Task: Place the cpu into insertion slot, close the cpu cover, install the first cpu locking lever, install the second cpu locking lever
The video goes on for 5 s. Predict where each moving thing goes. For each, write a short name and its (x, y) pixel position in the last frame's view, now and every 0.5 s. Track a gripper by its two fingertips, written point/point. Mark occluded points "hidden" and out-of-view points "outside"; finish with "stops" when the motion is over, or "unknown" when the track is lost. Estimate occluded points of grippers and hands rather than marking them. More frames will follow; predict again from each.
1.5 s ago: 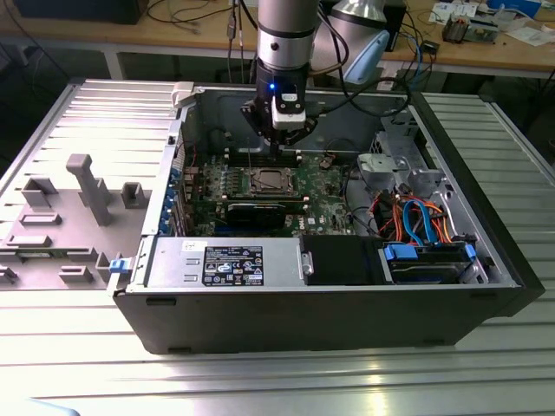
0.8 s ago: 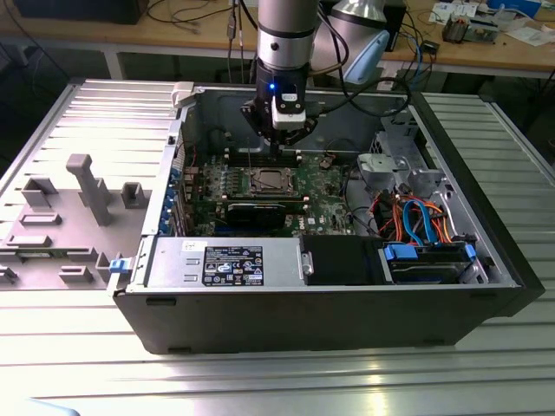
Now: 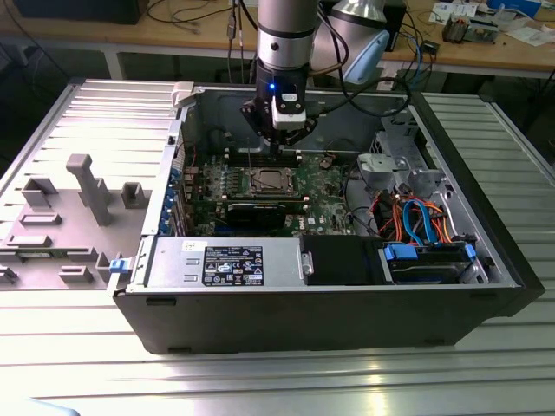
gripper: (275, 157)/(275, 157) (275, 157)/(275, 157) (275, 157)/(275, 157) (275, 157)/(275, 157) (275, 157)/(274, 157) (273, 157)/(272, 157) (264, 157)/(263, 157) (264, 157)/(263, 157) (259, 157)/(259, 157) stops

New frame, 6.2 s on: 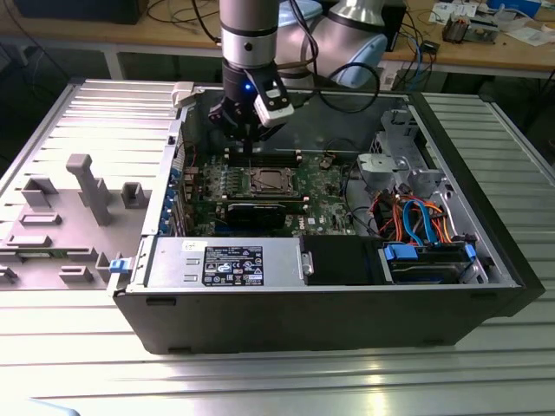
thin metal cpu locking lever: (249, 154) (249, 154) (249, 154) (249, 154) (251, 154) (258, 155) (267, 159) stops
gripper: (248, 156)/(248, 156) (240, 156)/(240, 156) (240, 152)/(239, 152) (240, 149)/(240, 149) (243, 148)/(243, 148) (250, 149)/(250, 149) (252, 150)/(252, 150) (253, 152)/(253, 152) stops

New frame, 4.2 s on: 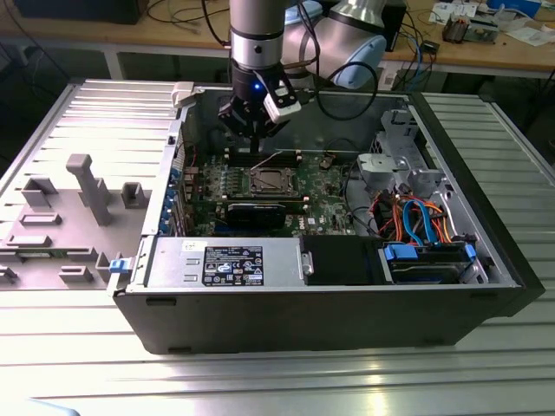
gripper: (255, 152)/(255, 152) (255, 153)/(255, 153) (256, 155)/(255, 155) (256, 155)/(256, 155) (260, 157)/(260, 157) (263, 158)/(263, 158) (265, 159)/(265, 159) (267, 160)/(267, 160) (270, 160)/(270, 160) stops

